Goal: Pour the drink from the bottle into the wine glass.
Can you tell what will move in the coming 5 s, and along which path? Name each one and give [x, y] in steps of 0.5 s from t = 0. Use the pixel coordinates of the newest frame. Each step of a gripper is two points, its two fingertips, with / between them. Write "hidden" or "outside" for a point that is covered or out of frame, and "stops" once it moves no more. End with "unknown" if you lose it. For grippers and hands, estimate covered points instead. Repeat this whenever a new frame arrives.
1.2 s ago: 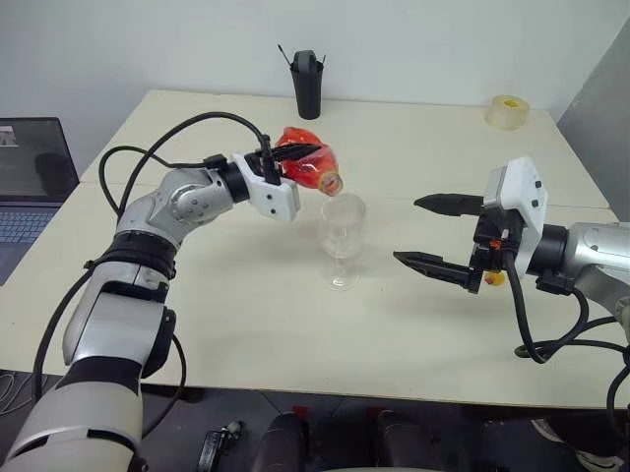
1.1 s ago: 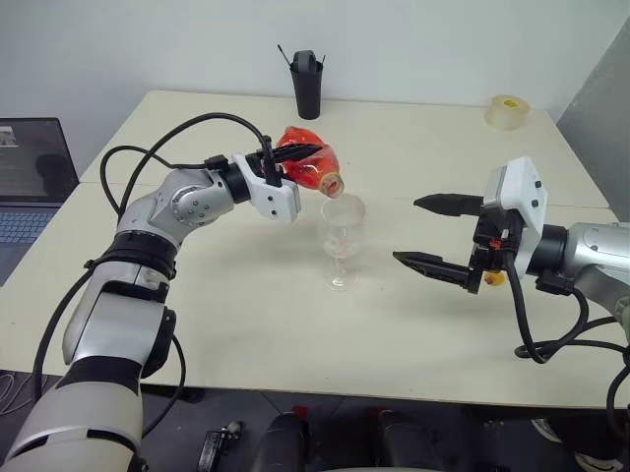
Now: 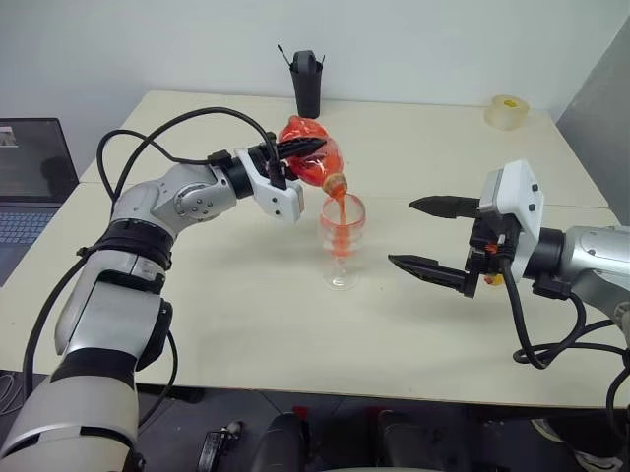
plastic bottle of red drink: [311, 154] [310, 154] [310, 152] [310, 148] [311, 142] [292, 147] [259, 160] [240, 177] [235, 190] [235, 195] [235, 196]
left gripper: [327, 141]/[318, 169] [325, 139]/[316, 167] [325, 136]/[316, 165] [326, 133]/[317, 162] [326, 126]/[319, 156] [294, 135]/[301, 156] [242, 154]/[271, 161] [218, 174]/[250, 177] [215, 189]/[248, 192] [212, 193]/[252, 195] [205, 182]/[253, 183]
right gripper: [408, 205]/[388, 257] [408, 206]/[388, 258] [408, 208]/[387, 259] [408, 206]/[387, 258] [407, 200]/[386, 252] [404, 191]/[382, 243] [400, 183]/[376, 234] [381, 157]/[353, 206] [373, 156]/[343, 202] [372, 162]/[344, 208] [370, 170]/[344, 217]

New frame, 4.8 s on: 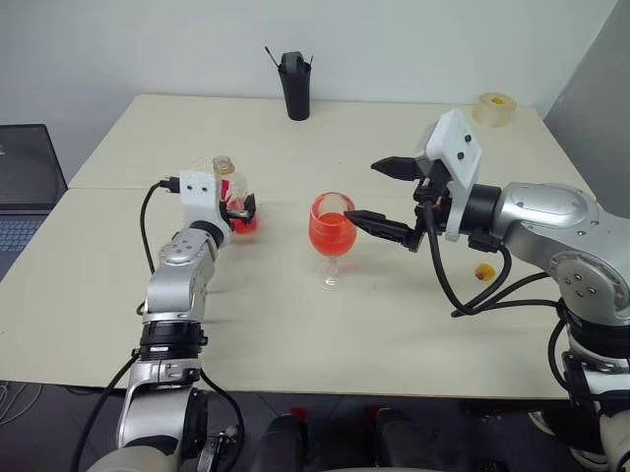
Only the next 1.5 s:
left gripper: [207, 192]/[253, 194] [203, 166]/[252, 167] [198, 161]/[247, 163] [225, 101]/[273, 124]
right gripper: [370, 166]/[344, 213] [369, 175]/[345, 222] [371, 178]/[348, 224] [383, 184]/[363, 230]

